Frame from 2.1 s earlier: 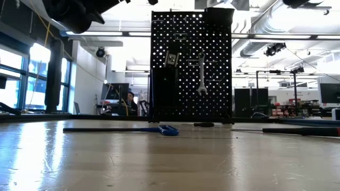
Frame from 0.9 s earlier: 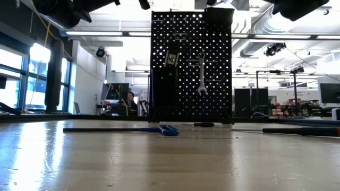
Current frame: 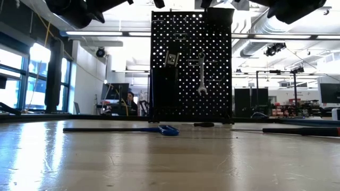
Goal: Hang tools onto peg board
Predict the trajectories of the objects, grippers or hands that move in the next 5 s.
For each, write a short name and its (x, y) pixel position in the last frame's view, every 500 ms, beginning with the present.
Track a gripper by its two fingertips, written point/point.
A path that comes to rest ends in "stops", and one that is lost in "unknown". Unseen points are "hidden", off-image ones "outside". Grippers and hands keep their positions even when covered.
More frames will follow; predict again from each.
small silver wrench: hidden hidden hidden hidden hidden hidden (169, 121) (168, 123) (167, 124) (171, 125) (180, 127)
robot's left gripper: outside outside outside outside outside outside outside outside (169, 92)/(169, 93) (160, 127)/(163, 128) (162, 139)/(162, 139)
robot's right gripper: outside outside outside outside outside outside outside (176, 14)/(177, 16) (197, 70)/(199, 71) (194, 88)/(197, 88) (193, 110)/(195, 108)

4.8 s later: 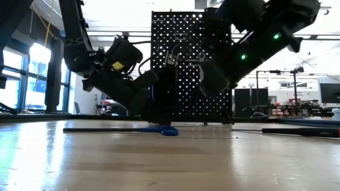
small silver wrench: (176, 126) (183, 128) (184, 128) (184, 128) (184, 128) (179, 127) (176, 125) stops
robot's left gripper: (162, 137)/(162, 137) (160, 141)/(160, 141) (160, 141)/(160, 141) (162, 140)/(162, 140) (162, 140)/(162, 140) (163, 138)/(163, 138) (169, 111)/(168, 111) (166, 121)/(163, 119) (166, 121)/(165, 121) (164, 123)/(162, 123) (167, 122)/(166, 122)
robot's right gripper: (191, 99)/(194, 98) (203, 123)/(205, 122) (207, 118)/(207, 117) (203, 117)/(203, 117) (205, 120)/(205, 120) (203, 132)/(203, 132) (203, 132)/(203, 132) (202, 131)/(202, 131) (199, 127)/(200, 127) (196, 123)/(197, 123) (195, 130)/(195, 130)

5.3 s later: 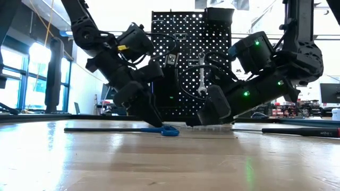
small silver wrench: (173, 126) (172, 125) (172, 125) (170, 123) (172, 99) (174, 63) (175, 46) (174, 40) (170, 32) (167, 25) (163, 20)
robot's left gripper: (162, 126)/(160, 128) (150, 133)/(149, 135) (150, 134)/(148, 136) (152, 126)/(150, 128) (157, 108)/(156, 110) (162, 59)/(163, 60) (164, 52)/(167, 54) (167, 41)/(170, 42) (160, 40)/(164, 42) (158, 29)/(161, 32) (157, 21)/(160, 24)
robot's right gripper: (192, 133)/(192, 133) (192, 134)/(192, 134) (191, 133)/(191, 133) (195, 109)/(196, 109) (215, 70)/(217, 72) (229, 53)/(231, 57) (215, 56)/(219, 60) (185, 55)/(188, 60) (169, 36)/(172, 41) (161, 18)/(163, 23) (163, 16)/(165, 22)

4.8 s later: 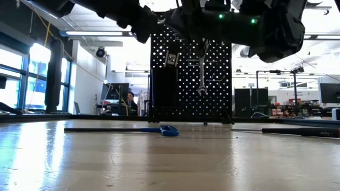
small silver wrench: (164, 20) (162, 19) (164, 20) (166, 21) (168, 25) (176, 34) (190, 50) (194, 61) (194, 63) stops
robot's left gripper: (157, 25)/(160, 27) (157, 19)/(161, 22) (159, 18)/(163, 20) (161, 19)/(165, 21) (162, 34)/(167, 39) (160, 43)/(165, 48) (163, 46)/(169, 49) stops
robot's right gripper: (163, 15)/(165, 21) (163, 16)/(165, 22) (161, 14)/(163, 19) (162, 17)/(162, 17) (160, 38)/(161, 38) (170, 43)/(170, 43) (186, 54)/(186, 54) (191, 64)/(191, 64) stops

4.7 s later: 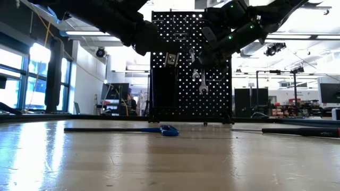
small silver wrench: (194, 64) (193, 66) (192, 69) stops
small black screwdriver: (205, 124) (205, 124) (205, 124) (205, 124) (205, 124) (205, 124) (205, 124) (204, 124) (204, 125) (207, 118) (209, 98)
robot's left gripper: (164, 45)/(169, 49) (164, 45)/(169, 49) (164, 45)/(169, 49) (163, 47)/(168, 52) (162, 53)/(166, 57) (163, 73)/(167, 77) (168, 99)/(171, 104) (169, 94)/(170, 100) (168, 94)/(169, 100) (168, 94)/(170, 99) (175, 93)/(179, 97)
robot's right gripper: (191, 67)/(191, 68) (190, 65)/(191, 67) (189, 64)/(191, 67) (193, 71)/(195, 74) (207, 79)/(208, 82) (221, 102)/(223, 102) (201, 114)/(207, 114) (197, 126)/(206, 126) (205, 134)/(206, 134) (210, 112)/(210, 112) (210, 103)/(211, 103)

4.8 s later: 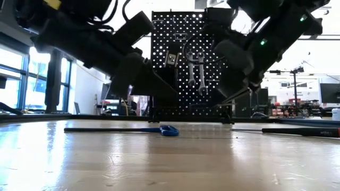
small black screwdriver: (207, 106) (212, 86) (218, 67) (219, 39) (211, 15) hidden hidden hidden hidden hidden hidden
robot's left gripper: (172, 90)/(176, 94) (178, 93)/(182, 94) (200, 66)/(202, 58) (205, 34)/(206, 23) (199, 5)/outside (199, 10)/outside (200, 20)/(200, 8) (200, 19)/(199, 6) (199, 25)/(197, 12) (199, 26)/(197, 13) (191, 53)/(189, 45)
robot's right gripper: (211, 105)/(211, 105) (212, 102)/(212, 102) (221, 71)/(222, 71) (221, 44)/(221, 44) (222, 23)/(222, 23) outside outside outside (215, 10)/(215, 10) (215, 12)/(217, 13) outside

